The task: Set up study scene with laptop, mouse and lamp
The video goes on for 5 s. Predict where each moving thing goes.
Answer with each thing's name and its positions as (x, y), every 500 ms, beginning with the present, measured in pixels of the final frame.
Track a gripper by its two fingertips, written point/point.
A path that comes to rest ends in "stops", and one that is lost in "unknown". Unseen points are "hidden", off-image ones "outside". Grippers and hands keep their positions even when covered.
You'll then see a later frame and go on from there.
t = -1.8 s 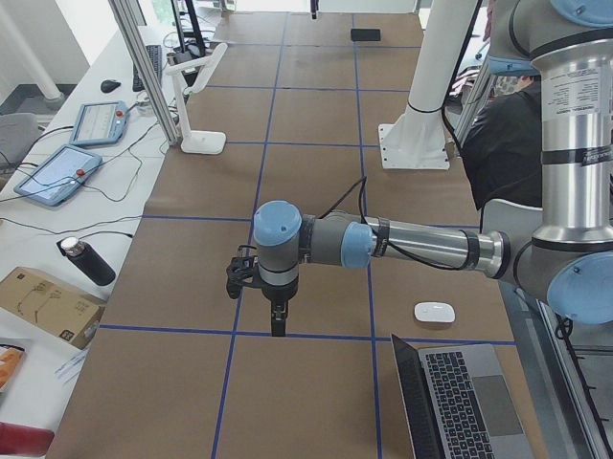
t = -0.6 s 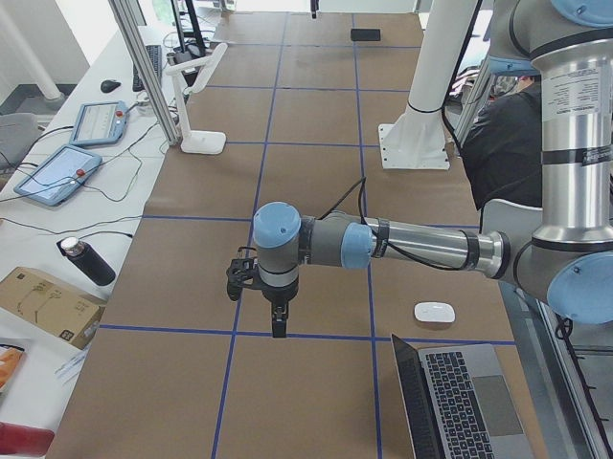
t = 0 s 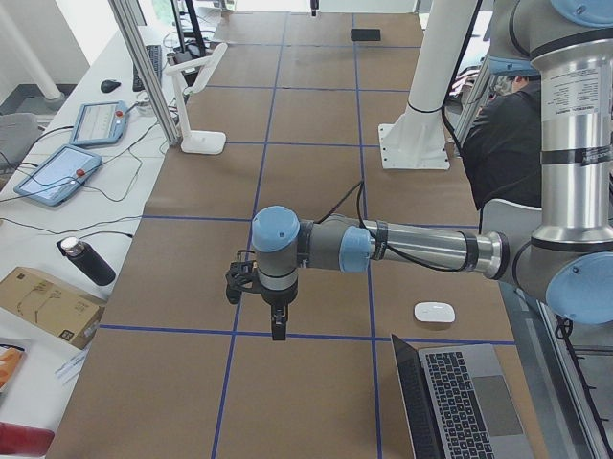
robot's left gripper: (280, 336)/(282, 303) (279, 333)/(281, 299) (277, 330)/(280, 296) (277, 329)/(280, 296) (275, 327)/(277, 294) (271, 327)/(274, 294) (277, 329)/(277, 295) (298, 341)/(283, 309) (345, 365)/(314, 342) (388, 381)/(350, 369) (408, 395)/(369, 387)

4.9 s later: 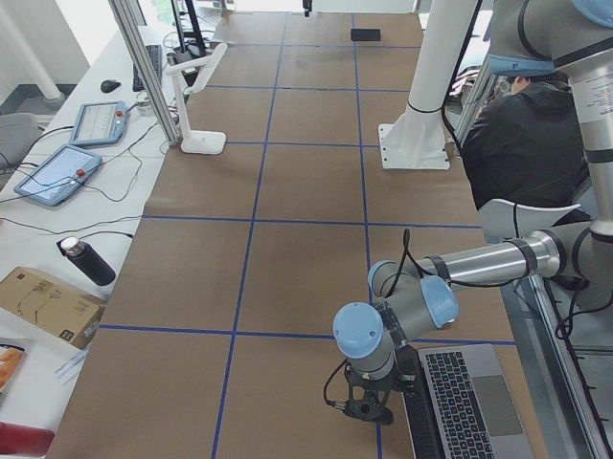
grey laptop: (458, 404) (458, 404) (458, 404) (458, 404) (458, 404) (458, 404) (457, 405) (451, 406) (444, 407) (408, 380) (366, 346)
robot's left gripper: (407, 393)/(368, 386) (418, 406)/(379, 399) (427, 416)/(387, 410) (433, 418)/(392, 413) (437, 418)/(396, 412) (430, 417)/(403, 414) (420, 403)/(413, 402) (418, 391)/(416, 390) (404, 386)/(403, 386) (368, 362)/(366, 362) (326, 313)/(324, 313)

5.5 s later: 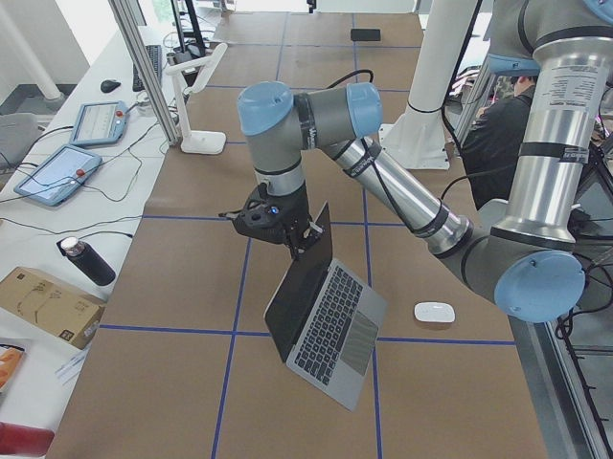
grey laptop: (325, 313) (312, 265) (305, 222) (311, 193) (317, 164) (313, 158) (306, 158) (303, 160) (301, 163) (299, 166) (298, 168)
robot's left gripper: (299, 258)/(297, 257) (281, 200)/(279, 200) (279, 163)/(277, 163) (284, 135)/(283, 135) (293, 126)/(292, 126) (286, 122)/(285, 122) (276, 124)/(275, 124) (274, 129)/(273, 129) (266, 133)/(265, 133) (263, 141)/(262, 141) (265, 144)/(259, 144)

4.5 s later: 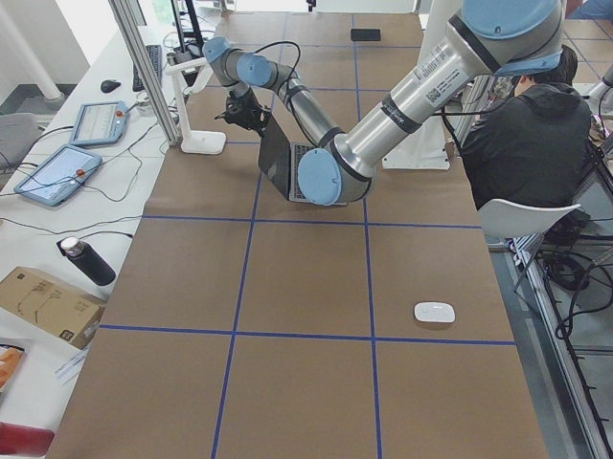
robot's left gripper: (263, 141)/(262, 141) (265, 144)/(259, 144) (271, 139)/(249, 143) (267, 139)/(242, 139) (273, 156)/(248, 151) (279, 161)/(259, 150) (280, 155)/(261, 141) stops
robot's right gripper: (311, 13)/(314, 8) (310, 13)/(314, 8) (310, 13)/(314, 8) (311, 13)/(314, 8) (315, 13)/(318, 8) (334, 19)/(332, 15) (348, 26)/(342, 23) (354, 30)/(345, 29) (356, 34)/(346, 33) stops

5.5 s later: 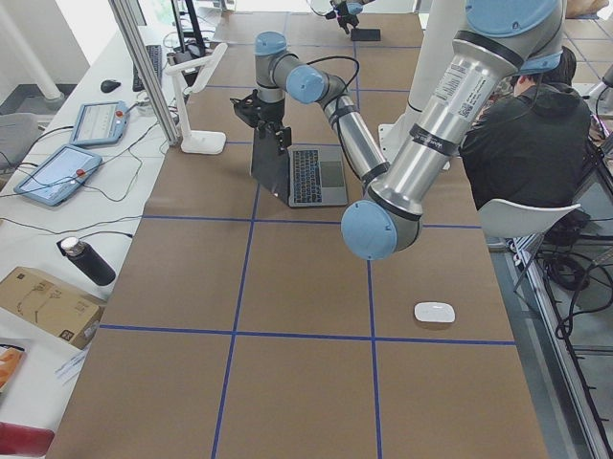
black mouse pad: (365, 34) (367, 35) (370, 35) (369, 35) (368, 34) (363, 31) (354, 27) (345, 25) (339, 33) (335, 47) (331, 61)
robot's left gripper: (280, 155)/(263, 140) (280, 153)/(263, 138) (281, 153)/(264, 138) (282, 153)/(266, 138) (283, 153)/(266, 138) (283, 153)/(267, 138) (283, 154)/(267, 140) (281, 162)/(268, 146) (281, 190)/(275, 172) (278, 217)/(279, 198) (267, 236)/(272, 215)
robot's right gripper: (358, 34)/(349, 35) (360, 34)/(351, 35) (360, 36)/(356, 36) (361, 36)/(360, 36) (359, 34)/(359, 34) (356, 29)/(356, 29) (349, 19)/(349, 19) (340, 14)/(340, 14) (331, 17)/(331, 17) (324, 28)/(324, 28) (325, 52)/(325, 52)

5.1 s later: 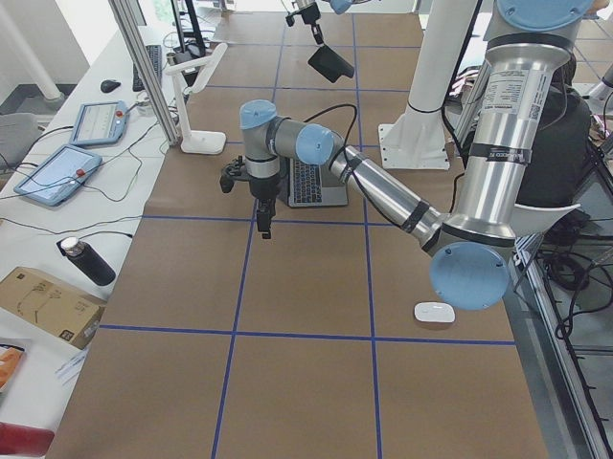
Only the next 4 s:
black mouse pad: (330, 63) (326, 80) (321, 98) (316, 115) (313, 122) stops
robot's left gripper: (266, 239)/(271, 218) (264, 252)/(269, 229) (263, 255)/(268, 232) (262, 255)/(268, 233) (260, 259)/(266, 236) (255, 265)/(261, 242) stops
robot's right gripper: (324, 56)/(324, 56) (322, 79)/(322, 79) (312, 98)/(312, 98) (302, 112)/(302, 112) (297, 120)/(297, 120) (297, 126)/(297, 126) (298, 127)/(298, 127) (296, 127)/(296, 123) (284, 118)/(286, 110)

